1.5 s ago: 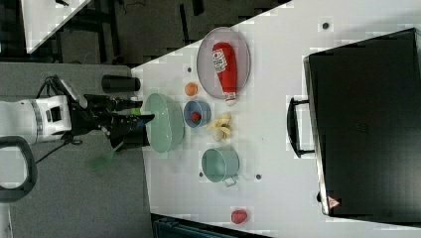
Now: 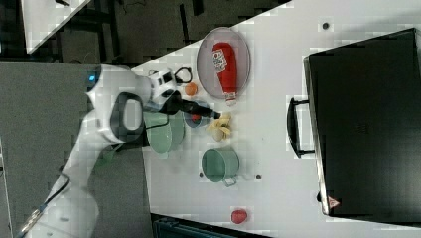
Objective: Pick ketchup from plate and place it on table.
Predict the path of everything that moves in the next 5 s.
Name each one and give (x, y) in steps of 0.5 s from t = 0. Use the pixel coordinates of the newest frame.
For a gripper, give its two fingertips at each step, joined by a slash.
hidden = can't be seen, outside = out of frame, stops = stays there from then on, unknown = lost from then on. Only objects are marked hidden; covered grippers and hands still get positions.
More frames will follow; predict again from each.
red ketchup bottle: (226, 70) (226, 70) (226, 70) (226, 70) (226, 70) (225, 66) (215, 82) (205, 98) (195, 113) (223, 128) (249, 143)
black robot gripper: (220, 116)/(214, 114) (225, 100)/(220, 98) (230, 90)/(225, 88) (235, 80)/(230, 78) (240, 70)/(236, 68) (238, 66)/(234, 66) (230, 84)/(225, 84) (221, 102)/(215, 102) (212, 120)/(206, 120) (237, 135)/(232, 134) (259, 148)/(255, 145)

